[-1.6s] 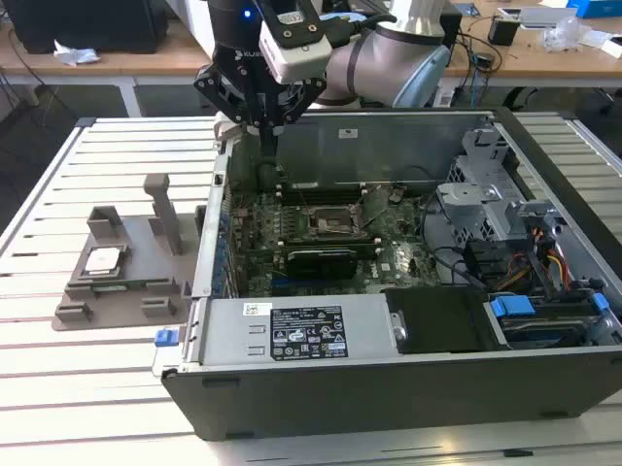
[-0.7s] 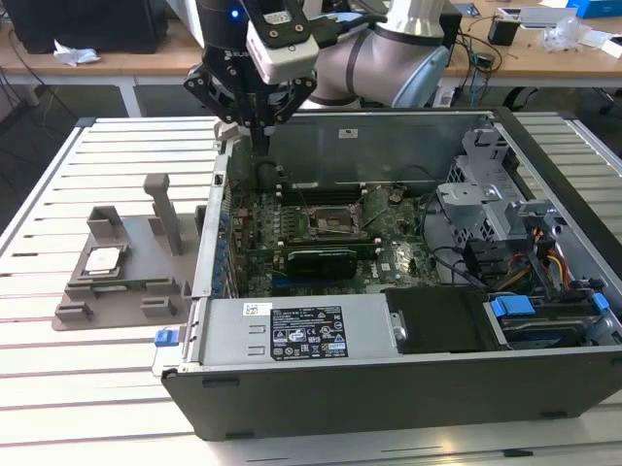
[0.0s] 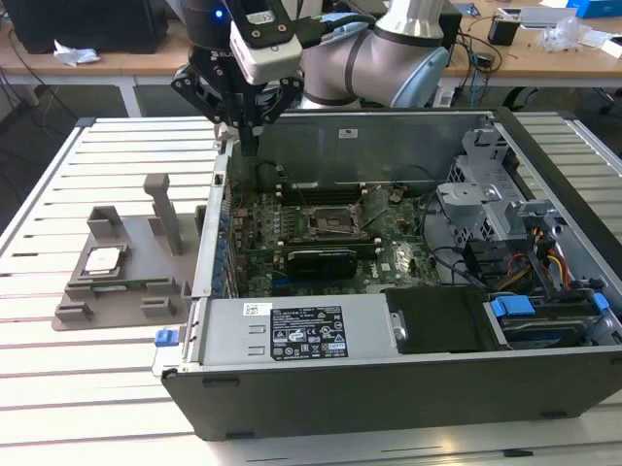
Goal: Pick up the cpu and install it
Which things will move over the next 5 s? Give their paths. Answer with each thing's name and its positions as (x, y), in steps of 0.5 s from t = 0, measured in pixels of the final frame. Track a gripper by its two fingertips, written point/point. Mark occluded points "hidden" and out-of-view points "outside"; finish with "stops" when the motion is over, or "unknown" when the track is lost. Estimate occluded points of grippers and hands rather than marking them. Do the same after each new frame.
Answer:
gripper: (249, 153)/(249, 153) (236, 153)/(236, 153) (229, 154)/(229, 154) (218, 154)/(218, 154) (204, 154)/(203, 154) (188, 154)/(187, 154) (177, 155)/(177, 155) (167, 155)/(167, 155) (158, 155)/(157, 155) (140, 155)/(139, 155) (120, 156)/(119, 156)

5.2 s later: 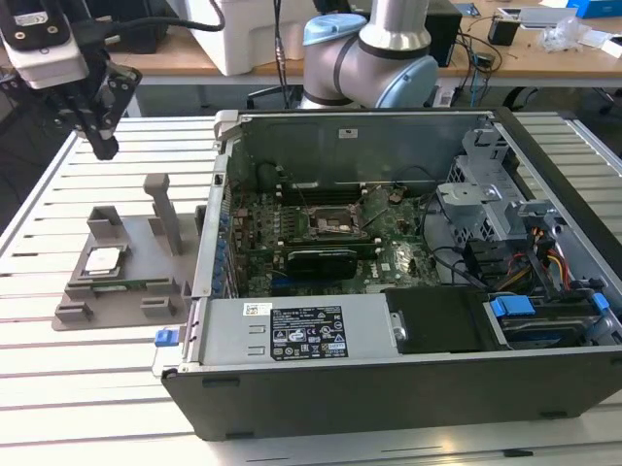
gripper: (108, 156)/(107, 156) (76, 157)/(76, 157) (47, 160)/(46, 160) (30, 161)/(30, 161) (28, 161)/(27, 161) (28, 161)/(27, 161) (28, 161)/(27, 161) (31, 161)/(24, 161) (42, 160)/(11, 160) (53, 157)/outside (52, 158)/outside

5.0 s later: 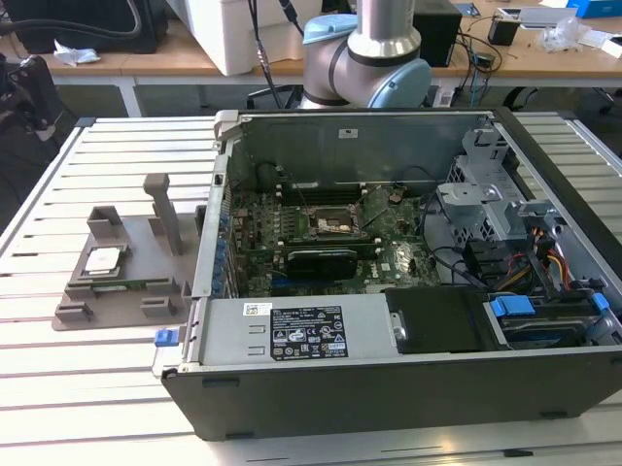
gripper: (52, 158)/outside (52, 159)/outside (56, 165)/outside (61, 175)/(4, 178) (65, 182)/(9, 185) (69, 190)/(14, 193) (74, 198)/(20, 201) (77, 205)/(25, 208) (81, 211)/(29, 214) (84, 218)/(33, 221) (87, 223)/(36, 226)

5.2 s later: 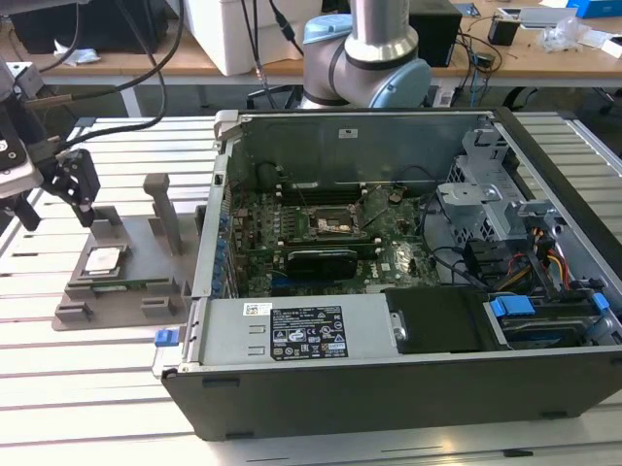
gripper: (88, 224)/(37, 227) (90, 228)/(40, 231) (91, 231)/(42, 234) (94, 235)/(45, 238) (95, 238)/(47, 241) (97, 241)/(49, 244) (98, 244)/(50, 247) (100, 246)/(52, 250) (101, 248)/(54, 251) stops

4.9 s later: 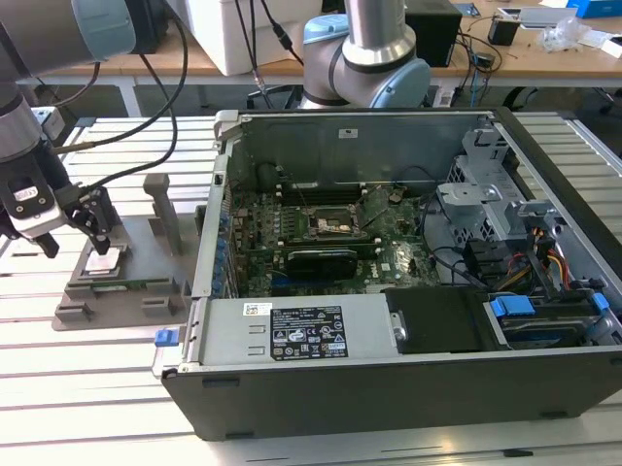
gripper: (102, 251)/(56, 254) (103, 253)/(57, 257) (104, 255)/(58, 258) (106, 257)/(60, 261) (106, 259)/(61, 262) (107, 260)/(62, 263) (108, 262)/(63, 265) (109, 264)/(64, 267) (110, 265)/(65, 269) stops

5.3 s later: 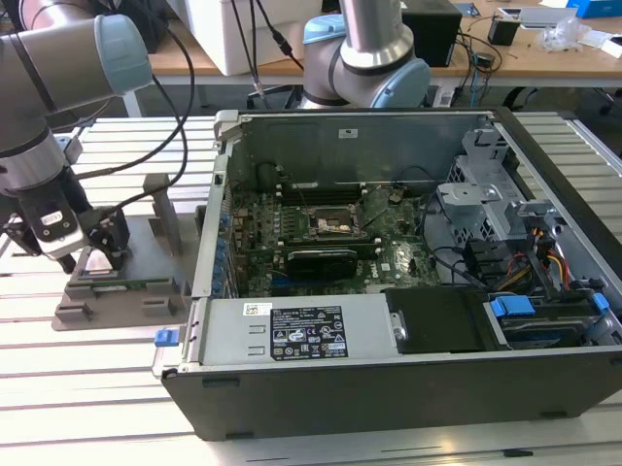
gripper: (117, 266)/(73, 269) (125, 263)/(81, 266) stops

